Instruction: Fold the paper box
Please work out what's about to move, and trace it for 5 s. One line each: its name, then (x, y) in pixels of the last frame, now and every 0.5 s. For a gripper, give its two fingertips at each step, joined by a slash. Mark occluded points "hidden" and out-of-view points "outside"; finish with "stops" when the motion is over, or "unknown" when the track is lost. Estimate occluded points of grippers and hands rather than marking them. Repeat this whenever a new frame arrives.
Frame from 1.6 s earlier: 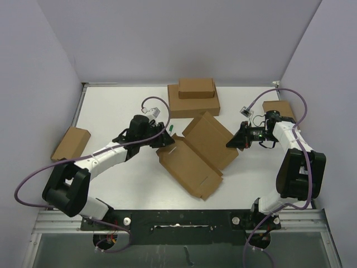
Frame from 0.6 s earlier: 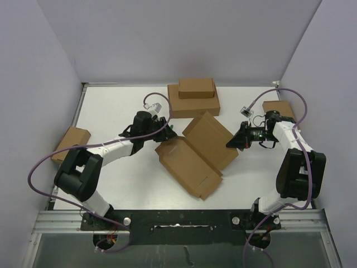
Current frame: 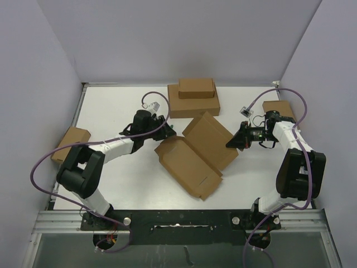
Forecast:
robot's left gripper: (171, 134)/(175, 133) (174, 134)/(177, 134) (180, 139)/(182, 139) (177, 143)/(179, 142) (175, 144)/(177, 143) (176, 145)/(178, 144) (180, 145)/(182, 144) (178, 145)/(181, 144) (169, 146)/(171, 146) (157, 168)/(161, 167) (152, 162)/(156, 162)

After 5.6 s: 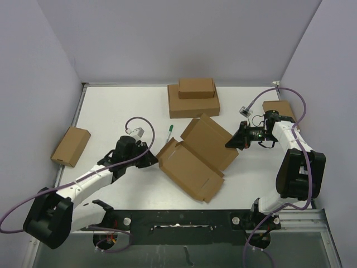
unfolded brown cardboard box: (197, 158) (198, 158) (198, 159) (199, 159) (200, 159) (203, 150) (211, 129) (209, 121) (210, 120) (213, 125) (213, 126)
robot's left gripper: (156, 160)/(158, 160) (163, 164)/(164, 164) (163, 170)/(165, 170) (164, 172)/(166, 172) (151, 156)/(160, 156) (149, 149)/(163, 152) (150, 150)/(159, 149) (172, 164)/(181, 166) (189, 151)/(202, 163) (191, 162)/(203, 171) (185, 165)/(195, 178)
robot's right gripper: (226, 145)/(226, 145) (226, 145)/(226, 145) (226, 145)/(226, 145) (225, 146)/(226, 146) (227, 144)/(227, 144) (229, 140)/(229, 139) (236, 126)/(237, 125) (240, 114)/(241, 114) (237, 124)/(237, 124) (240, 124)/(240, 125) (241, 125)/(241, 125)

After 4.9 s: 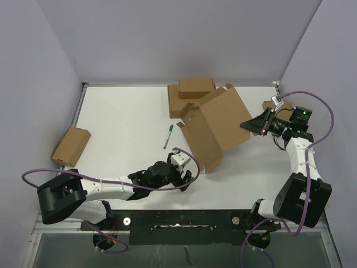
robot's left gripper: (184, 166)/(194, 178) (191, 163)/(199, 178) (192, 160)/(200, 171) (195, 161)/(198, 164) (196, 160)/(198, 162) (191, 157)/(196, 161) (189, 152)/(204, 163) (210, 154)/(230, 162) (208, 153)/(226, 159) (206, 149)/(219, 153) (203, 148)/(212, 153)

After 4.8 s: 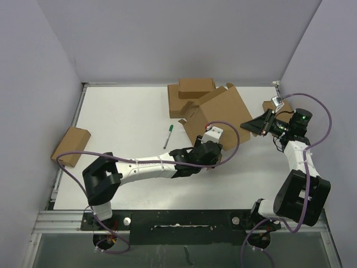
unfolded brown cardboard box: (215, 124) (213, 124) (211, 120) (204, 132) (202, 137) (203, 137) (204, 139) (204, 141) (204, 143) (204, 143) (209, 139)
robot's left gripper: (204, 150)/(214, 155) (203, 146)/(212, 150) (172, 146)/(190, 155) (138, 140)/(156, 146) (149, 133)/(161, 139) (159, 130)/(166, 135) (164, 133)/(165, 134) (168, 141)/(169, 142) (167, 145)/(168, 145) stops
robot's right gripper: (241, 125)/(241, 125) (240, 125)/(240, 126) (240, 122)/(240, 121) (231, 130)/(231, 130) (229, 133)/(229, 132) (229, 133)/(229, 132) (230, 131)/(230, 130) (232, 129)/(233, 128) (231, 132)/(231, 131) (230, 132)/(230, 131) (237, 129)/(237, 128)

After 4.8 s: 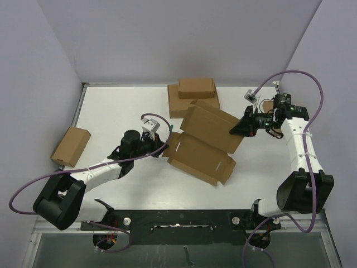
unfolded brown cardboard box: (204, 143) (217, 133) (216, 133) (206, 141) (204, 151) (207, 161) (207, 158) (205, 156) (203, 148) (205, 142) (206, 141)
robot's left gripper: (167, 145)/(168, 145) (158, 137)/(166, 140) (160, 134)/(169, 135) (155, 145)/(161, 146) (147, 151)/(152, 152) (154, 162)/(160, 164) (162, 166)/(173, 169) (170, 161)/(171, 161) (169, 150)/(170, 150) (175, 139)/(176, 140) (175, 142)/(176, 142)
robot's right gripper: (230, 131)/(231, 131) (243, 127)/(244, 126) (243, 129)/(243, 129) (235, 133)/(235, 132) (225, 137)/(225, 136) (225, 143)/(225, 142) (224, 142)/(225, 141) (223, 142)/(224, 141) (223, 136)/(223, 135) stops

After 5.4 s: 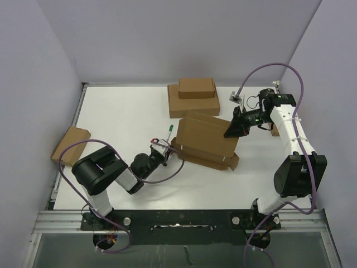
robot's left gripper: (172, 146)/(173, 146) (171, 150)/(172, 151) (173, 152)/(174, 153) (174, 153)/(175, 154) (166, 150)/(172, 155) (150, 138)/(156, 141) (163, 143)/(168, 147) (170, 141)/(174, 147) (174, 144)/(177, 151) (177, 143)/(182, 151) (179, 142)/(184, 149)

